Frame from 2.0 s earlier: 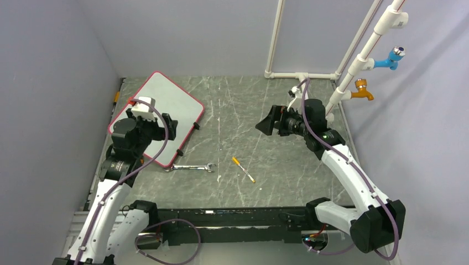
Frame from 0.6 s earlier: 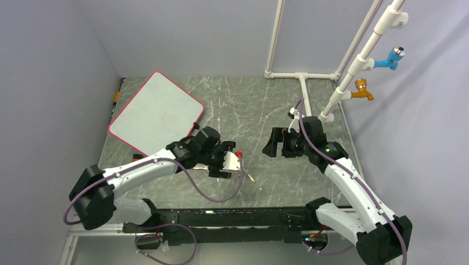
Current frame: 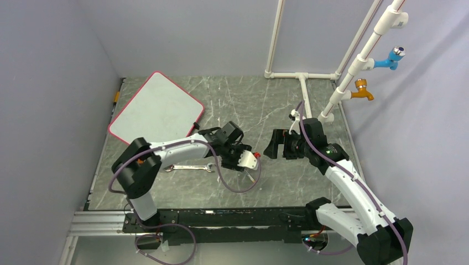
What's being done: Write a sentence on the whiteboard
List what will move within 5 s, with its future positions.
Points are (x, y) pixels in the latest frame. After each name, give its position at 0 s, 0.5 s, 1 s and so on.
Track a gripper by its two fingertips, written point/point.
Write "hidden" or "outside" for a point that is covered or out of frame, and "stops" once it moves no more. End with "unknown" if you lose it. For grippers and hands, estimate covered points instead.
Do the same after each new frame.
white marker pen: (245, 171) (245, 171) (244, 168) (242, 160) (240, 149) stops
robot's left gripper: (241, 156)/(237, 168) (241, 162)/(238, 171) (238, 168)/(238, 168) (235, 158)/(235, 158) (233, 150)/(233, 150) stops
robot's right gripper: (265, 152)/(283, 152) (265, 152)/(284, 152) (265, 152)/(283, 152) (258, 147)/(274, 148) (250, 145)/(260, 146) (243, 147)/(250, 147) (239, 149)/(244, 149) (238, 147)/(242, 147) stops

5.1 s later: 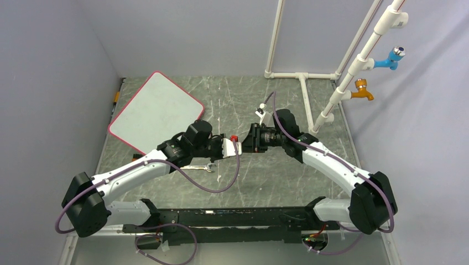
white marker pen: (240, 147) (240, 147) (240, 146) (240, 146) (240, 145) (244, 142) (242, 139) (239, 137) (237, 137) (238, 138) (243, 138)
yellow marker cap: hidden hidden hidden hidden hidden (233, 142) (230, 139) (227, 137) stops
robot's left gripper: (234, 151)/(234, 151) (234, 150)/(234, 150) (234, 150)/(234, 150) (233, 150)/(233, 150) (231, 142)/(232, 152) (215, 122)/(223, 141) (209, 113)/(216, 131) (217, 127)/(219, 143) (225, 137)/(225, 143) (226, 141)/(226, 142) (227, 142)/(227, 143)
robot's right gripper: (236, 150)/(239, 150) (237, 148)/(239, 148) (237, 147)/(238, 148) (236, 148)/(238, 148) (238, 147)/(239, 147) (242, 141)/(244, 141) (243, 134)/(244, 134) (239, 136)/(240, 135) (237, 136)/(238, 135) (238, 136)/(238, 135) (241, 139)/(242, 138)

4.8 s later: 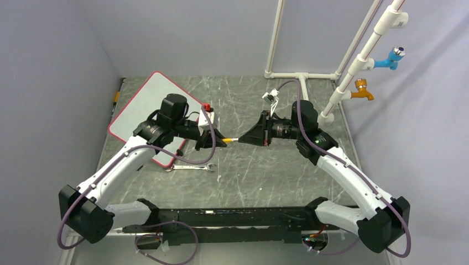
white marker pen: (240, 140) (251, 135) (256, 134) (261, 133) (266, 132) stops
yellow marker cap: (226, 140) (221, 135) hidden hidden hidden (219, 173) stops
robot's left gripper: (226, 143)/(226, 143) (222, 138)/(222, 139) (219, 144)/(220, 144) (223, 168)/(223, 169) (218, 172)/(219, 173) (214, 171)/(218, 175) (207, 150)/(219, 160) (168, 122)/(189, 128) (125, 111)/(149, 108) (111, 103)/(131, 97) (123, 102)/(133, 96)
robot's right gripper: (239, 139)/(240, 138) (251, 136)/(251, 135) (259, 133)/(260, 132) (263, 131)/(265, 131) stops

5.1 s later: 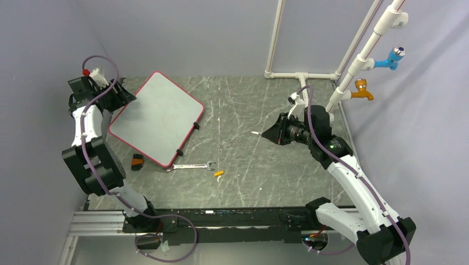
white marker pen: (265, 135) (266, 136) (267, 135) (269, 137) (269, 137) (269, 136) (268, 133) (265, 130) (264, 127) stops
red-framed whiteboard: (157, 119) (158, 119) (174, 121) (198, 119) (208, 120) (216, 122) stops
robot's left gripper: (125, 102)/(135, 97) (131, 101)/(136, 98) (152, 104)/(157, 102) (184, 98)/(189, 98) (206, 96)/(210, 98) (209, 99)/(219, 105) (185, 81)/(199, 88) (183, 84)/(189, 86) (191, 96)/(195, 97) (197, 103)/(199, 103) (200, 104)/(201, 104)
robot's right gripper: (263, 134)/(265, 133) (264, 135)/(266, 135) (265, 135)/(266, 134) (267, 136)/(269, 135) (267, 137)/(269, 136) (267, 136)/(269, 136) (265, 129)/(267, 129) (262, 127)/(264, 127) (260, 126)/(262, 126) stops

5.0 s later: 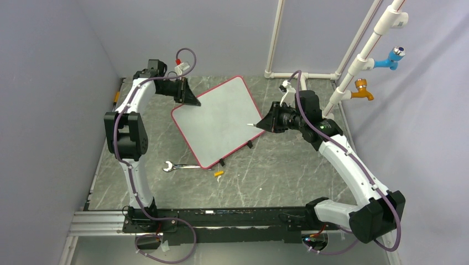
white marker pen: (262, 126) (253, 125) (228, 125) (208, 121) (203, 121) (204, 123) (204, 124) (206, 126) (211, 122) (217, 118) (228, 119)
robot's left gripper: (200, 104)/(201, 104) (205, 102)/(206, 102) (209, 102)/(209, 102) (210, 101)/(211, 102) (211, 101)/(211, 101) (211, 101)/(212, 101) (211, 101)/(211, 101) (211, 101)/(212, 101) (211, 101)/(212, 101) (211, 102)/(211, 103) (201, 103)/(205, 106)
robot's right gripper: (258, 125)/(260, 125) (250, 125)/(251, 124) (222, 127)/(224, 126) (203, 121)/(205, 119) (198, 120)/(200, 118) (196, 117)/(198, 116) (197, 119)/(199, 118) (202, 128)/(205, 127) (204, 129)/(206, 128) (216, 120)/(219, 119) (233, 124)/(235, 123)

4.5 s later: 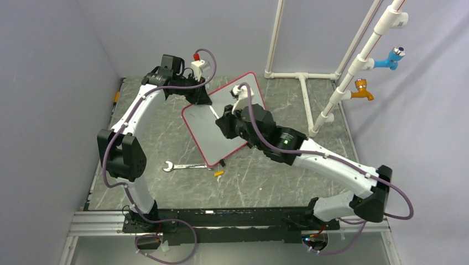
white marker pen: (218, 118) (229, 119) (236, 121) (242, 119) (246, 118) (238, 124) (235, 128) (234, 128) (235, 123) stops
robot's left gripper: (211, 102)/(211, 103) (201, 104)/(204, 106) (198, 104)/(204, 109) (197, 96)/(205, 103) (193, 84)/(202, 98) (215, 113)/(217, 131) (229, 123)/(229, 133) (230, 126)/(230, 127) (231, 123)/(231, 123) (229, 120)/(229, 120) (231, 119)/(231, 119)
robot's right gripper: (217, 121)/(220, 120) (233, 123)/(236, 122) (236, 124)/(238, 123) (237, 124)/(240, 123) (251, 117)/(253, 117) (235, 128)/(236, 127) (231, 132)/(233, 131) (232, 129)/(236, 127) (237, 120)/(242, 119) (237, 120)/(243, 118) (233, 123)/(237, 122)

